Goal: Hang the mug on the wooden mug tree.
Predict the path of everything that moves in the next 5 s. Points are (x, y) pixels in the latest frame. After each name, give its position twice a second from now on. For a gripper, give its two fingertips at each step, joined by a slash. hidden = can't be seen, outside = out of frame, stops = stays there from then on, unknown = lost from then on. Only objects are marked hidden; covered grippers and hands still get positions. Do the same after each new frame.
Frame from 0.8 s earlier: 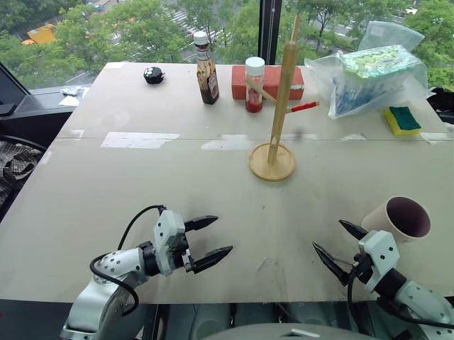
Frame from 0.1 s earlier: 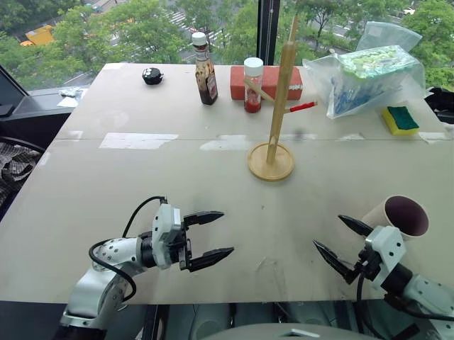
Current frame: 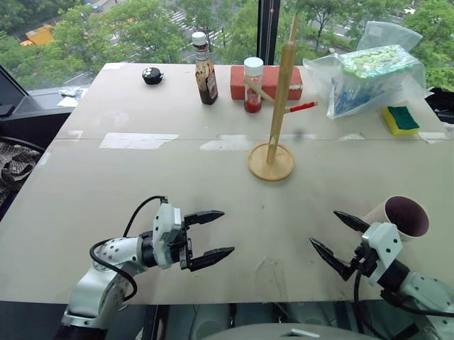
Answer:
beige mug with purple interior: (398, 223) (398, 223) (398, 223) (398, 223) (398, 223) (397, 217) (378, 190) (351, 147) (328, 125) (314, 126) (305, 130)
left gripper: (225, 213)/(235, 248) (229, 212)/(235, 250) (235, 211)/(236, 253) (238, 208)/(236, 253) (239, 206)/(237, 250) (237, 203)/(235, 246) (227, 194)/(232, 233) (213, 192)/(223, 227) (206, 199)/(219, 234) (202, 199)/(218, 234) (198, 193)/(215, 228)
right gripper: (333, 211)/(309, 238) (397, 175)/(365, 197) (453, 168)/(424, 187) (453, 210)/(431, 228) (442, 218)/(417, 236) (418, 214)/(402, 224) (389, 192)/(383, 198) (361, 143)/(357, 149) (332, 112)/(330, 120) (330, 107)/(326, 119) (345, 107)/(336, 125)

